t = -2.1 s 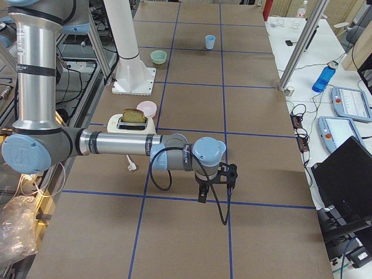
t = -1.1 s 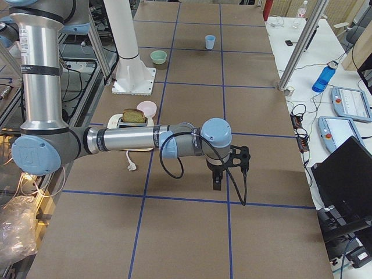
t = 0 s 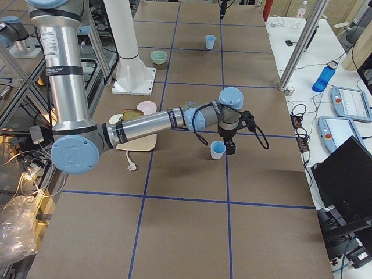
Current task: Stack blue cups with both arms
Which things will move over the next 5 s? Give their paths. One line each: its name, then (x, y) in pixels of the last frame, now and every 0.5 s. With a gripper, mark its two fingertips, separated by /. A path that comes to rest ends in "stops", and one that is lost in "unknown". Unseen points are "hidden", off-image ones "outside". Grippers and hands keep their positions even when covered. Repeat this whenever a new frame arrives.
light blue cup: (210, 42) (210, 42) (210, 42) (210, 42) (210, 43) (212, 46) (213, 49) (212, 58) (211, 67) (210, 71) (208, 74)
robot's left gripper: (223, 15)/(221, 19) (216, 28)/(214, 33) (212, 33)/(210, 37) (211, 34)/(210, 38) (210, 38)/(210, 39) (209, 38)/(209, 38) (213, 42)/(213, 42) (210, 54)/(210, 54) (211, 63)/(211, 63) (210, 68)/(210, 68) (208, 72)/(208, 72)
robot's right gripper: (222, 136)/(228, 153) (220, 134)/(226, 149) (219, 135)/(225, 150) (218, 135)/(225, 151) (218, 135)/(225, 151) (218, 136)/(225, 151) (218, 141)/(225, 156) (218, 145)/(224, 159) (219, 143)/(226, 157) stops

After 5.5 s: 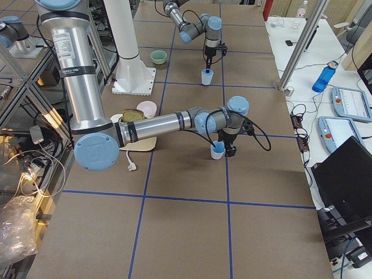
light blue cup: (217, 150) (217, 150) (217, 150) (217, 150) (217, 150) (217, 150) (217, 150) (217, 150) (219, 144) (222, 134) (224, 123)
robot's left gripper: (207, 72)/(207, 73) (206, 73)/(206, 74) (207, 70)/(206, 74) (213, 61)/(212, 66) (216, 53)/(216, 57) (217, 51)/(217, 56) (218, 49)/(218, 53) (218, 49)/(218, 53) (218, 47)/(218, 51) (221, 41)/(220, 44) (227, 28)/(225, 31)
robot's right gripper: (220, 142)/(226, 155) (220, 142)/(226, 155) (220, 142)/(227, 155) (219, 143)/(226, 155) (219, 147)/(225, 159) (218, 148)/(224, 159) (219, 152)/(221, 157) (220, 153)/(221, 155) (222, 151)/(222, 151) (224, 145)/(224, 146) (228, 126)/(228, 127)

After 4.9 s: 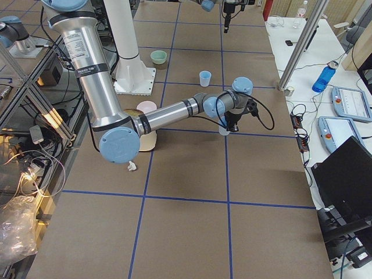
light blue cup: (224, 126) (220, 102) (214, 81) (207, 68) (205, 68) (202, 67) (203, 70) (204, 74) stops
robot's left gripper: (226, 30)/(225, 33) (230, 18)/(227, 21) (226, 14)/(222, 17) (222, 12)/(218, 15) (221, 12)/(217, 15) (221, 12)/(217, 15) (220, 12)/(217, 16) (220, 12)/(217, 16) (221, 12)/(217, 16) (223, 9)/(219, 12) (223, 5)/(220, 8)
robot's right gripper: (228, 129)/(228, 130) (224, 105)/(224, 106) (216, 83)/(216, 83) (207, 70)/(207, 70) (202, 68)/(202, 69) (203, 69)/(203, 70) (205, 72)/(205, 72) (206, 72)/(206, 73) (206, 72)/(206, 75) (211, 70)/(213, 80) (225, 92)/(228, 103)

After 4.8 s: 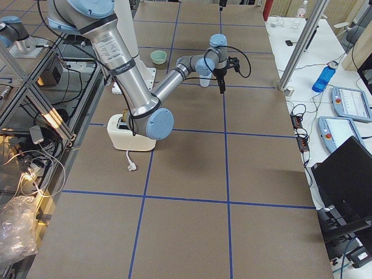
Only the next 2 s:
robot's left gripper: (224, 7)/(220, 10) (222, 1)/(220, 5) outside/(219, 2) outside/(217, 2) outside/(214, 2)
robot's right gripper: (219, 82)/(222, 93) (230, 106)/(233, 118) (227, 142)/(229, 158) (217, 164)/(216, 182) (212, 171)/(210, 190)

